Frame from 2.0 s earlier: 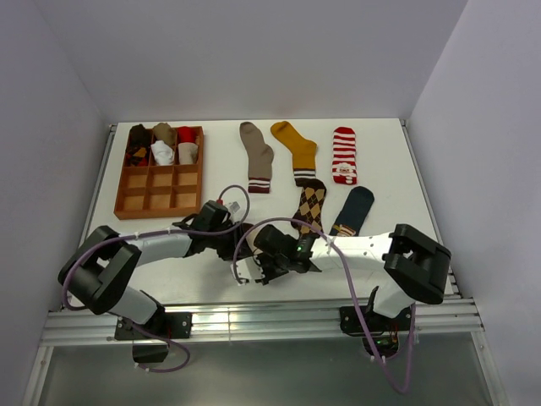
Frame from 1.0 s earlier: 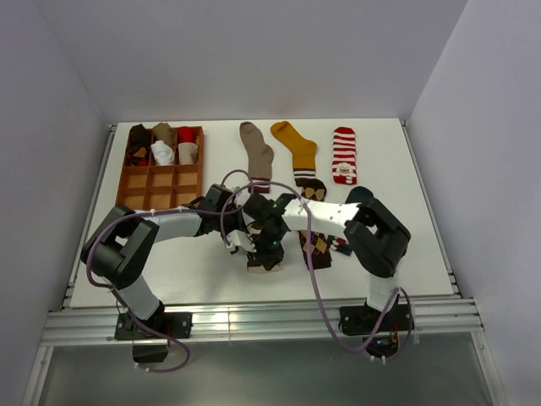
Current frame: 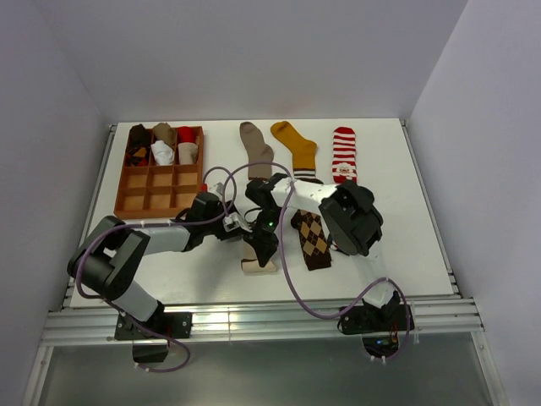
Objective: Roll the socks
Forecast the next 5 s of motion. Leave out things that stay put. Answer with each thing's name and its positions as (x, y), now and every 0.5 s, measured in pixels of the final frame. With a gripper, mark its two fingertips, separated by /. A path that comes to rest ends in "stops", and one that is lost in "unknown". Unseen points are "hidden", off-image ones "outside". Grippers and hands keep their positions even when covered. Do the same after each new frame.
robot's left gripper: (242, 233)/(251, 229) (243, 232)/(245, 231) (240, 239)/(240, 239) (234, 229)/(237, 228) (250, 252)/(254, 252) (256, 245)/(267, 250) (256, 250)/(268, 256) (263, 255)/(266, 256) stops
robot's right gripper: (262, 265)/(262, 262) (260, 264)/(260, 262) (271, 258)/(272, 257) (271, 258)/(272, 257) (270, 259)/(271, 258) (270, 259)/(271, 258) (270, 259)/(271, 258) (270, 259)/(272, 258) (271, 256)/(275, 252) (287, 226)/(292, 219) (294, 249)/(296, 233)

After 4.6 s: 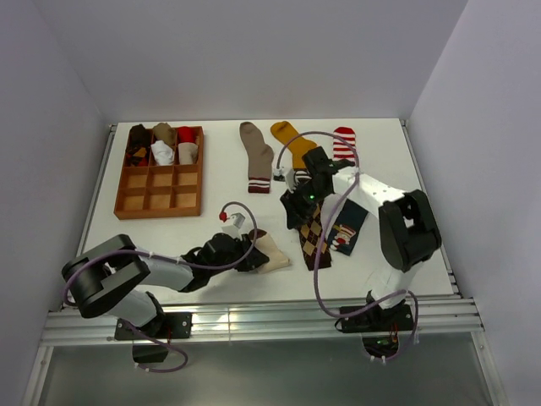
cream sock with brown toe: (269, 252) (265, 251) (263, 250) (263, 248) (262, 247) (260, 246) (258, 246) (257, 246) (259, 246) (259, 249) (260, 255)
robot's left gripper: (266, 259)/(267, 259) (263, 258)/(264, 258) (261, 257)/(262, 256) (260, 256)/(261, 255) (260, 256)/(261, 255) (259, 256)/(260, 255) (256, 254)/(257, 254) (247, 251)/(250, 250) (248, 245)/(253, 244) (225, 223)/(228, 221) (195, 197)/(199, 195)
robot's right gripper: (288, 227)/(293, 219) (293, 256)/(293, 238) (283, 280)/(279, 259) (274, 272)/(271, 252) (272, 271)/(268, 252) (265, 262)/(263, 252) (265, 262)/(263, 256) (270, 265)/(269, 260) stops

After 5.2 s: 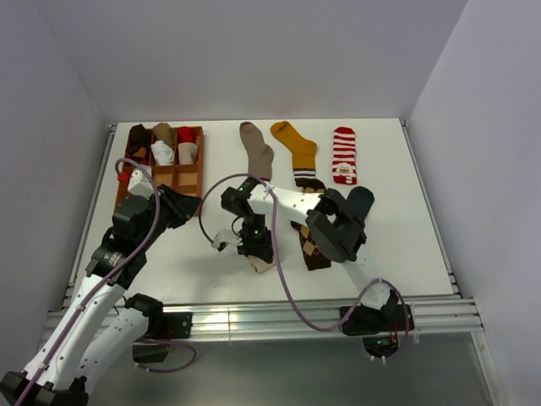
cream sock with brown toe: (260, 257) (265, 255) (265, 255) (265, 255) (265, 254) (265, 253) (265, 251) (268, 249) (272, 246) stops
robot's left gripper: (197, 200)/(200, 198) (242, 231)/(246, 231) (254, 249)/(264, 251) (254, 252)/(264, 255) (258, 255)/(262, 257) (259, 257)/(259, 257) (258, 255)/(258, 255) (262, 249)/(262, 249) stops
robot's right gripper: (269, 262)/(269, 260) (267, 259)/(268, 257) (267, 259)/(268, 257) (267, 259)/(268, 258) (268, 260)/(268, 258) (265, 258)/(267, 252) (288, 214)/(293, 206) (297, 244)/(297, 227) (289, 262)/(285, 242) (282, 260)/(278, 242) (280, 259)/(274, 244)

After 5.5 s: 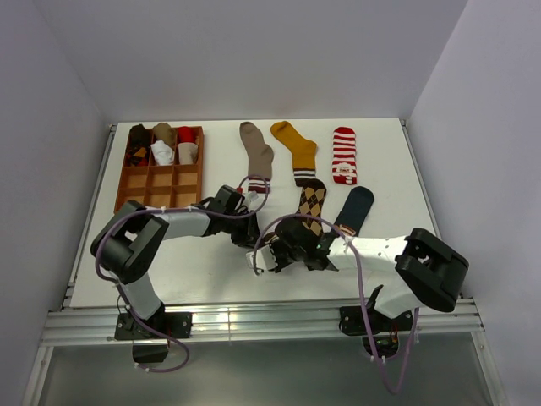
cream sock with brown toe: (272, 244) (275, 243) (275, 239) hidden hidden hidden hidden hidden hidden (298, 240) (277, 230)
robot's left gripper: (262, 248)/(264, 247) (236, 240)/(243, 238) (238, 244)/(249, 245) (252, 240)/(269, 249) (263, 235)/(277, 251) (276, 241)/(286, 259) (280, 238)/(288, 255) (287, 247)/(291, 256) (290, 252)/(291, 254) (289, 248)/(290, 251) (266, 245)/(269, 247)
robot's right gripper: (274, 252)/(272, 245) (276, 246)/(275, 240) (276, 240)/(276, 236) (277, 240)/(277, 237) (284, 246)/(285, 243) (286, 247)/(286, 245) (289, 249)/(289, 248) (296, 251)/(296, 249) (298, 251)/(299, 246) (296, 219)/(300, 211) (309, 189)/(317, 182)

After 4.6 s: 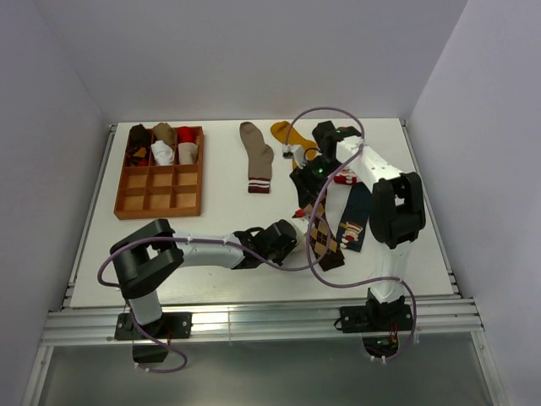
cream sock with brown toe: (298, 240) (270, 227) (212, 202) (150, 176) (119, 164) (128, 170) (136, 176) (142, 181) (146, 184) stops
wooden compartment tray: (161, 173) (161, 173) (161, 173) (161, 173) (161, 173) (162, 173) (163, 173) (165, 173) (169, 175) stops
robot's left gripper: (284, 248)/(287, 250) (258, 236)/(261, 237) (203, 192)/(207, 191) (120, 179)/(123, 177) (120, 176)/(123, 175) (129, 181)/(132, 180) (136, 182)/(139, 181) (142, 183)/(145, 182) (144, 185)/(148, 184) (149, 189)/(152, 188) (147, 192)/(150, 191)
robot's right gripper: (300, 207)/(305, 199) (311, 187)/(319, 179) (314, 182)/(323, 175) (315, 179)/(324, 171) (313, 180)/(321, 172) (312, 182)/(319, 174) stops

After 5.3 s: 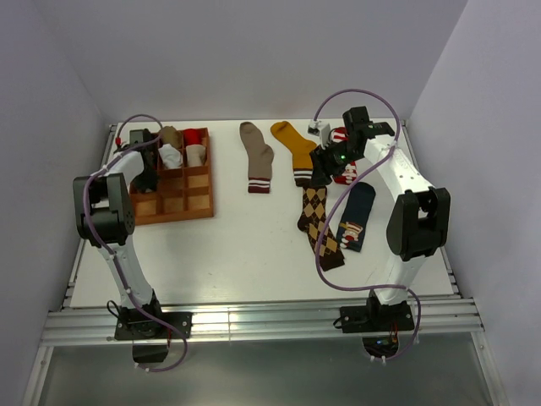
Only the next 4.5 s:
cream sock with brown toe: (145, 186) (134, 184) (133, 184) (131, 184) (131, 184) (131, 184) (127, 183) (126, 183) (126, 183) hidden
brown argyle sock: (318, 226) (318, 226) (318, 226) (318, 226) (318, 226) (318, 226) (301, 218) (283, 214) stops
wooden compartment tray: (170, 177) (161, 176) (160, 178) (160, 179) (160, 179) (159, 179) (156, 179) stops
robot's left gripper: (144, 192)/(147, 190) (133, 191)/(137, 190) (127, 195)/(140, 188) (126, 172)/(143, 164) (209, 194)/(225, 190) (206, 206)/(222, 201) (196, 207)/(211, 201) (196, 207)/(210, 202) (203, 192)/(218, 186) (171, 143)/(188, 133)
robot's right gripper: (311, 185)/(318, 177) (311, 187)/(318, 179) (312, 186)/(320, 178) (324, 200)/(333, 191) (337, 233)/(345, 224) (325, 241)/(331, 231) (305, 229)/(311, 221) (278, 232)/(285, 225) (285, 219)/(293, 209) (261, 247)/(266, 232)

